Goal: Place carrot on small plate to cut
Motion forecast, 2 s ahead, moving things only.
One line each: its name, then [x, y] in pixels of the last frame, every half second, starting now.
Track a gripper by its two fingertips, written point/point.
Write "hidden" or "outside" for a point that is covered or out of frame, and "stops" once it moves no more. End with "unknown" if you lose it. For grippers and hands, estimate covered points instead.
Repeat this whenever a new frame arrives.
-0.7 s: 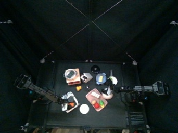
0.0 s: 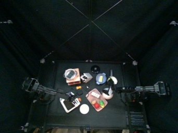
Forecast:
orange toy carrot: [78, 99] [83, 103] [83, 106] [84, 107] [85, 107]
robot's left gripper: [77, 99]/[80, 103] [81, 103]/[85, 106] [81, 108]/[86, 110] [82, 110]/[87, 111] [82, 110]/[87, 111]

